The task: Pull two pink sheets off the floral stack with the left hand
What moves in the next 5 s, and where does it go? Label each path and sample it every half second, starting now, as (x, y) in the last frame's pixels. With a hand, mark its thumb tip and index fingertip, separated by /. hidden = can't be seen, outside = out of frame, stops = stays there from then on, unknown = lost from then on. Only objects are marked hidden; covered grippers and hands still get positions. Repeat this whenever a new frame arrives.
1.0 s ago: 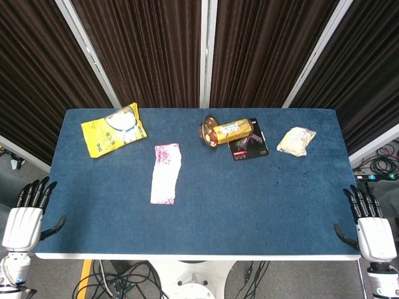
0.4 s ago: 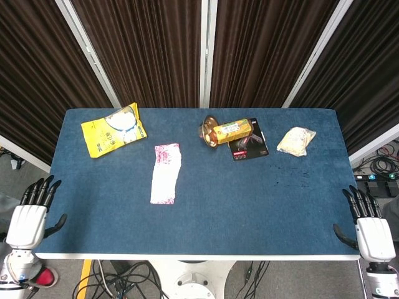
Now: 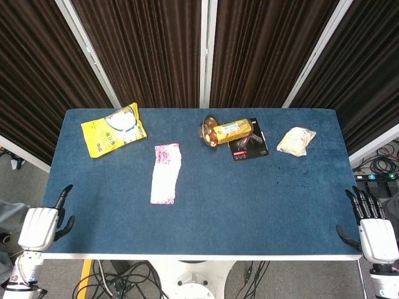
pink floral sheet: (162, 196) (162, 196) (162, 196) (162, 196) (161, 196) (154, 197) (140, 199) (129, 199) stops
left robot hand: (73, 216)/(72, 185) (120, 219)/(130, 194) (140, 219)/(156, 199) (144, 215)/(157, 198) (143, 213)/(155, 196) (135, 214)/(147, 196) (124, 214)/(136, 195) (120, 211)/(133, 192) (130, 209)/(143, 190) (142, 209)/(155, 192) (145, 214)/(158, 197)

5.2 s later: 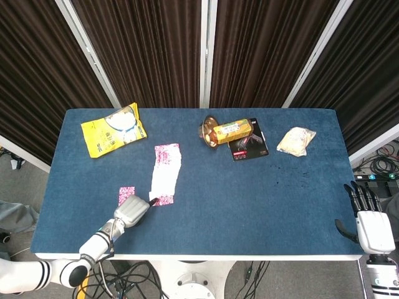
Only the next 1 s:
pink floral sheet: (161, 198) (161, 211) (163, 216)
left robot hand: (144, 217)/(157, 199) (145, 230)/(159, 213) (143, 225)/(158, 206)

